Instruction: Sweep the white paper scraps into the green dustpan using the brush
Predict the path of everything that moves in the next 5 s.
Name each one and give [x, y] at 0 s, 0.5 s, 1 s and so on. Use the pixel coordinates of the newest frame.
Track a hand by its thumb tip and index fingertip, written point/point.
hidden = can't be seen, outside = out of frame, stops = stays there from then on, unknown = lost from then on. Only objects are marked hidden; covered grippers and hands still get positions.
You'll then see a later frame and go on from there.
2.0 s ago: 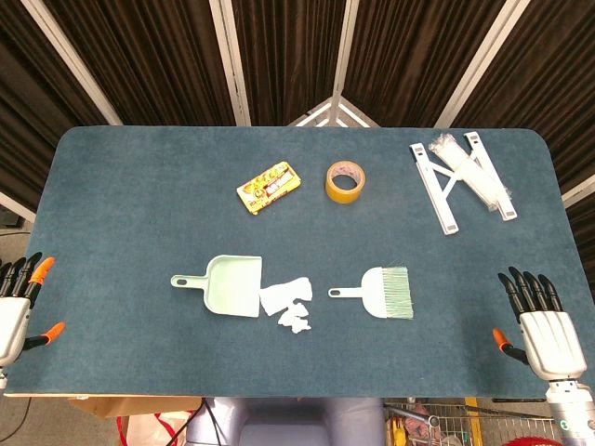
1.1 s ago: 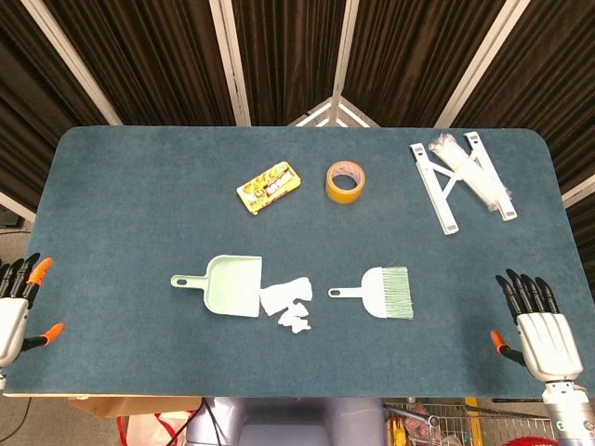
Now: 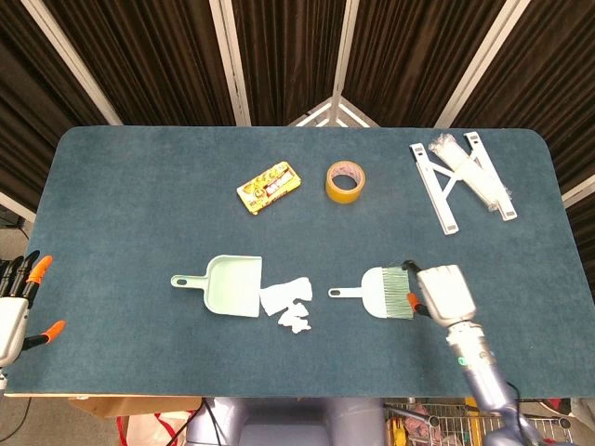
left robot hand: [63, 321]/[51, 256] [64, 321]/[52, 256] [63, 321]/[51, 256] [63, 321]/[50, 256] [63, 321]/[50, 256] [64, 321]/[51, 256] [65, 321]/[52, 256] [65, 321]/[53, 256] [67, 321]/[56, 256] [78, 308]/[73, 242] [111, 283]/[119, 218]
right robot hand: [409, 294]/[403, 266] [372, 300]/[365, 272] [361, 306]/[356, 282] [360, 301]/[355, 278] [357, 298]/[352, 277] [352, 301]/[344, 275] [354, 302]/[347, 278] [354, 303]/[349, 280] [353, 299]/[350, 277] [359, 291]/[358, 270] [360, 290]/[359, 269]

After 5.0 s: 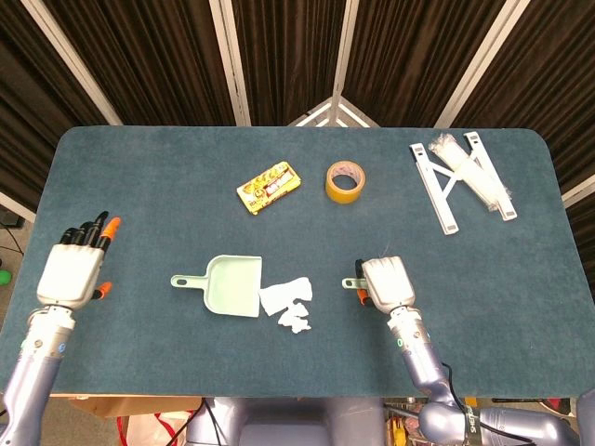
green dustpan: [226, 285] [226, 285] [226, 285] [226, 285] [227, 285] [232, 283] [233, 284] [235, 287] [241, 291] [246, 294] [248, 296]
green hand brush: [380, 283] [381, 283] [383, 283] [384, 283] [387, 284] [386, 285] [382, 288] [377, 293] [369, 302] [355, 310] [334, 313]
left robot hand: [111, 283]/[119, 218] [139, 285]/[147, 235] [161, 289]/[169, 249] [178, 291]/[185, 260] [185, 292]/[192, 263] [194, 288]/[201, 260] [196, 288]/[202, 261] [197, 290]/[203, 263] [204, 294]/[210, 266] [209, 297]/[216, 269] [210, 298]/[218, 271]
right robot hand: [360, 290]/[359, 269] [362, 289]/[361, 269] [363, 289]/[362, 269] [365, 290]/[364, 270] [370, 293]/[367, 272] [369, 294]/[366, 273] [363, 295]/[361, 275] [357, 299]/[356, 277] [349, 302]/[350, 280] [334, 293]/[339, 279] [316, 293]/[322, 281]

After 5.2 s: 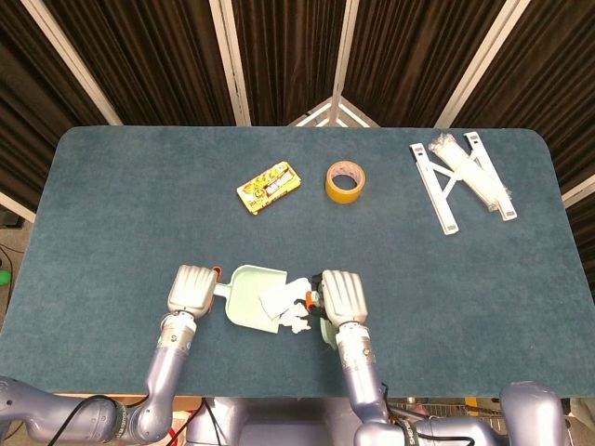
green dustpan: [248, 296] [251, 296] [259, 300] [262, 300] [267, 302] [269, 300] [273, 301] stops
green hand brush: [326, 314] [303, 316] [273, 314] [308, 282] [334, 282] [314, 294] [302, 292] [298, 285] [295, 276] [306, 267] [331, 261]
large white paper scrap: [285, 295] [283, 298] [271, 294] [278, 289] [284, 291] [280, 289] [281, 290] [282, 290] stops
small crumpled paper scrap: [295, 318] [291, 318] [260, 312] [268, 312] [273, 315] [274, 313] stops
left robot hand: [211, 299]/[218, 271] [214, 299]/[221, 271] [224, 302]/[231, 274] [226, 302]/[233, 274] [231, 304]/[239, 276] [233, 302]/[240, 275] [236, 303]/[244, 274] [238, 303]/[246, 274] [238, 303]/[247, 274] [238, 304]/[246, 272] [234, 304]/[241, 260]
right robot hand: [309, 294]/[315, 282] [285, 296]/[293, 283] [264, 291]/[271, 279] [297, 257]/[303, 250] [323, 256]/[329, 248] [303, 273]/[311, 263] [293, 269]/[301, 261] [290, 261]/[298, 253] [285, 251]/[293, 243] [295, 240]/[303, 231] [320, 233]/[329, 225]

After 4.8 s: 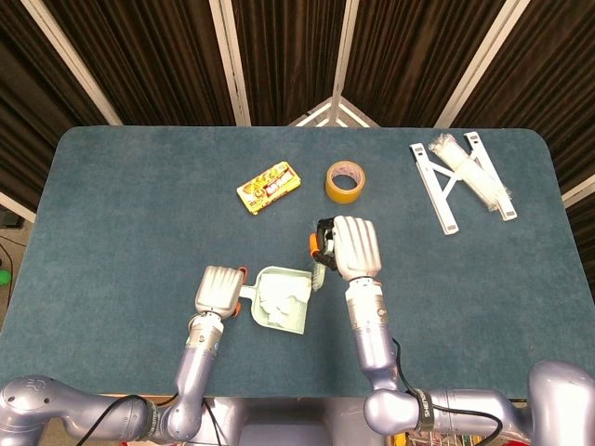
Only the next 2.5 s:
green hand brush: [324, 263] [342, 257] [390, 251] [437, 251] [434, 273] [394, 303]
left robot hand: [239, 306]/[244, 270] [228, 301]/[236, 245] [194, 281]/[197, 222] [162, 281]/[160, 220] [156, 283]/[150, 216] [152, 287]/[144, 218]
right robot hand: [312, 235]/[321, 227] [332, 230]/[340, 222] [382, 224]/[389, 217] [425, 227]/[430, 219] [417, 249]/[424, 235] [399, 262]/[406, 203]

